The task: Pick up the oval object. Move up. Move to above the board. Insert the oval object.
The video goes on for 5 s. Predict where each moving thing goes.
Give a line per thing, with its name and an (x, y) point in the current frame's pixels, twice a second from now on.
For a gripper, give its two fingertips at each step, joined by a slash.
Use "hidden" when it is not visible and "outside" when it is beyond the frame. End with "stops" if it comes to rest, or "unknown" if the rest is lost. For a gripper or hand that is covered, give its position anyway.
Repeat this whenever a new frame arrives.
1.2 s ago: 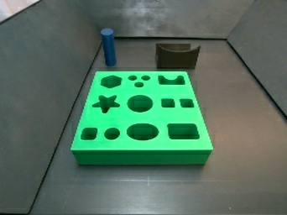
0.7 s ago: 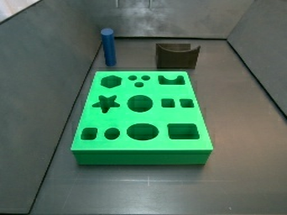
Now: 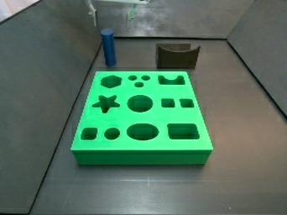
blue oval peg: (109, 47) (109, 47) (111, 47) (111, 46) (111, 39) (109, 24) (107, 9) hidden hidden hidden hidden
gripper: (128, 28)/(100, 26) (125, 39)/(98, 38) (118, 40)/(105, 39) (119, 38)/(106, 37) (119, 32)/(106, 32) (117, 16)/(103, 15) outside outside outside outside outside

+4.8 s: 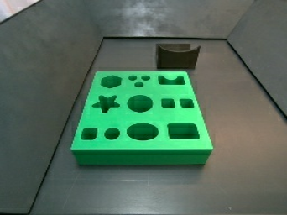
blue oval peg: hidden (137, 2) (141, 4) (137, 14) (133, 25) (129, 46) (129, 66) (131, 79) (134, 88) (138, 93) (139, 101)
gripper: outside outside outside outside outside (146, 27)/(123, 18) (139, 58)/(127, 44) (135, 72)/(131, 57) (137, 81)/(137, 65) (141, 88)/(141, 72) (142, 94)/(142, 78)

